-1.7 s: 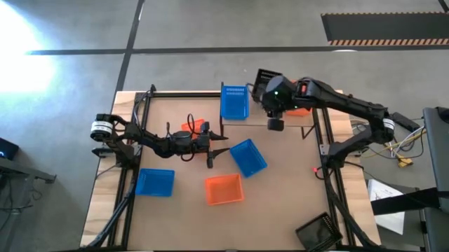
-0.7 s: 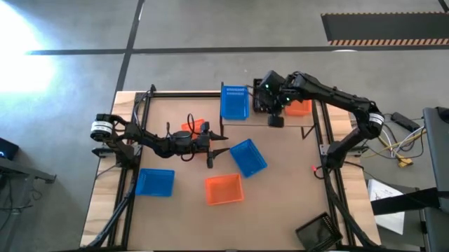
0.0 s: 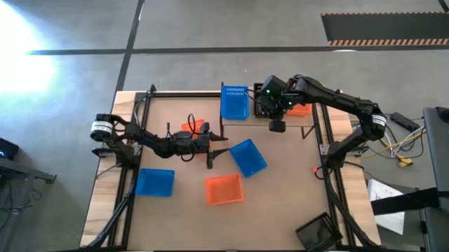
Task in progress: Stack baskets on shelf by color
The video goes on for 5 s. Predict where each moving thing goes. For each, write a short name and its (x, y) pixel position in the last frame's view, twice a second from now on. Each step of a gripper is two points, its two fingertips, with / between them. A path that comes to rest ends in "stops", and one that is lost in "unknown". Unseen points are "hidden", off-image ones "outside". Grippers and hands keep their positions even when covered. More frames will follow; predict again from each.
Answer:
robot's left gripper: (228, 140)/(230, 148) (228, 140)/(229, 149) (228, 140)/(229, 149) (228, 140)/(229, 149) (228, 140)/(229, 149) (228, 140)/(229, 149) (228, 140)/(229, 149) (228, 140)/(229, 149) (227, 144)/(228, 152) (218, 144)/(219, 153) (222, 147)/(223, 156)
robot's right gripper: (267, 114)/(267, 112) (289, 104)/(290, 99) (294, 110)/(294, 107) (293, 110)/(293, 107) (293, 109)/(293, 108) (297, 114)/(297, 114) (299, 114)/(299, 112) (294, 122)/(296, 118) (265, 172)/(265, 170) (258, 177)/(257, 171) (253, 175)/(251, 169)

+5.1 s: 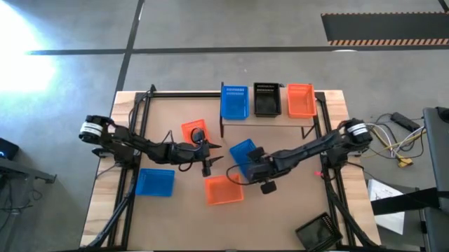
blue plastic basket: (248, 157) (243, 132) (238, 106) (235, 93) (237, 97) stops
black plastic basket: (319, 234) (319, 234) (319, 234) (319, 234) (319, 234) (319, 234) (319, 234) (319, 234) (319, 234) (315, 225) (299, 177)
robot's right gripper: (253, 174)/(251, 170) (253, 176)/(253, 176) (239, 119)/(239, 119) (238, 109)/(238, 109) (238, 111)/(238, 108) (250, 121)/(251, 116) (265, 200)/(266, 198) (289, 239)/(290, 239) (297, 248)/(304, 244) (298, 243)/(300, 240) (264, 189)/(264, 189)

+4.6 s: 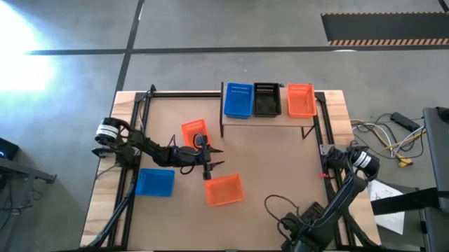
black plastic basket: (314, 223) (295, 165) (277, 107) (269, 88) (268, 95) (267, 98) stops
robot's right gripper: (295, 239)/(296, 238) (261, 173)/(261, 173) (262, 108)/(262, 108) (266, 104)/(266, 104) (265, 106)/(266, 105) (263, 114)/(264, 107) (264, 117)/(264, 114) (268, 116)/(268, 116) (265, 116)/(265, 114) (252, 112)/(253, 105) (238, 116)/(238, 111)

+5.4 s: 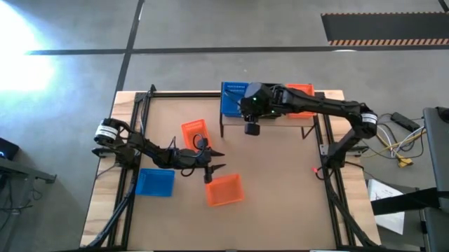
orange plastic basket: (196, 137) (196, 137) (196, 137) (196, 137) (196, 137) (209, 148) (224, 162) (246, 170) (272, 172) (279, 162) (278, 162)
robot's left gripper: (225, 156)/(226, 164) (228, 154)/(229, 163) (227, 154)/(228, 163) (221, 151)/(221, 160) (198, 145)/(200, 153) (205, 149)/(205, 153) (203, 159)/(203, 160) (238, 180)/(238, 180) (263, 180)/(263, 180) (273, 170)/(271, 175) (256, 154)/(254, 163)
robot's right gripper: (240, 113)/(240, 110) (240, 116)/(240, 116) (243, 118)/(243, 114) (245, 155)/(245, 151) (260, 159)/(261, 157) (260, 166)/(261, 164) (268, 176)/(269, 174) (285, 203)/(285, 201) (289, 192)/(290, 191) (286, 185)/(287, 184) (276, 177)/(280, 171)

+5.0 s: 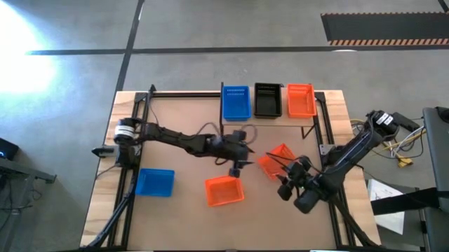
orange plastic basket: (278, 162) (276, 161) (275, 160) (275, 158) (287, 129) (300, 100) (303, 94) (300, 99) stops
robot's left gripper: (256, 154)/(254, 163) (237, 152)/(237, 161) (237, 152)/(237, 161) (237, 152)/(237, 161) (237, 152)/(237, 161) (237, 152)/(237, 161) (238, 152)/(238, 161) (238, 152)/(238, 161) (237, 152)/(236, 161) (211, 155)/(210, 163) (179, 168)/(179, 176)
robot's right gripper: (276, 177)/(280, 171) (260, 171)/(265, 165) (263, 174)/(266, 170) (275, 184)/(275, 184) (282, 142)/(282, 142) (305, 111)/(305, 111) (306, 111)/(306, 111) (307, 111)/(308, 104) (287, 128)/(288, 121) (257, 164)/(257, 159) (245, 163)/(246, 159)

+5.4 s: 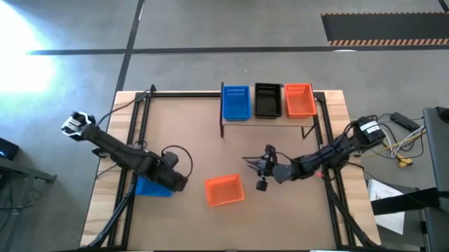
blue plastic basket: (155, 182) (163, 178) (178, 164) (204, 135) (231, 105) (235, 101) stops
robot's left gripper: (170, 176)/(177, 180) (171, 182)/(177, 185) (185, 190)/(185, 190) (225, 139)/(225, 139) (238, 110)/(238, 110) (235, 111)/(235, 114) (228, 105)/(229, 113) (194, 139)/(196, 145) (193, 163)/(194, 169) (201, 179)/(201, 185) (210, 189)/(211, 196)
robot's right gripper: (246, 164)/(247, 162) (255, 179)/(255, 178) (269, 197)/(269, 196) (272, 193)/(273, 192) (272, 193)/(272, 191) (272, 192)/(272, 191) (272, 190)/(272, 189) (268, 187)/(268, 186) (264, 190)/(265, 189) (253, 214)/(253, 213) (241, 203)/(241, 201)

